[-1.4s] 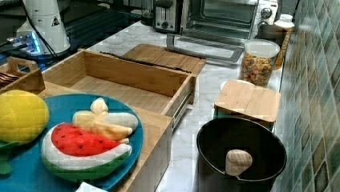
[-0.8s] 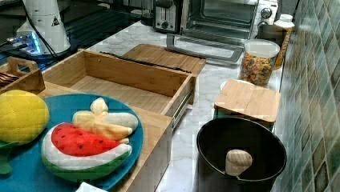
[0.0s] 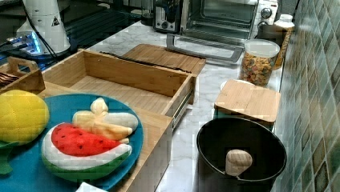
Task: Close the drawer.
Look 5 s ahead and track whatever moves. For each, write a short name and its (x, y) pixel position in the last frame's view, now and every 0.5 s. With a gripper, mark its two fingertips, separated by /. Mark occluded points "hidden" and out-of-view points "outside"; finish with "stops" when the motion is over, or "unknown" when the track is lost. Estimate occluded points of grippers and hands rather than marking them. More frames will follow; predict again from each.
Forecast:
wooden drawer with black handle: (123, 88) (123, 88) (123, 88) (123, 88) (122, 89) (112, 98) (96, 112) (90, 118) (84, 123) (79, 128) (78, 129)
black robot gripper: (164, 20)/(167, 20) (159, 38)/(162, 38) (154, 56)/(158, 55) (149, 63)/(153, 63) (144, 65)/(148, 65) (134, 73)/(138, 73) (121, 85)/(125, 85) (115, 90)/(119, 90) (110, 94)/(114, 94) (104, 99)/(108, 99) (103, 100)/(107, 100)

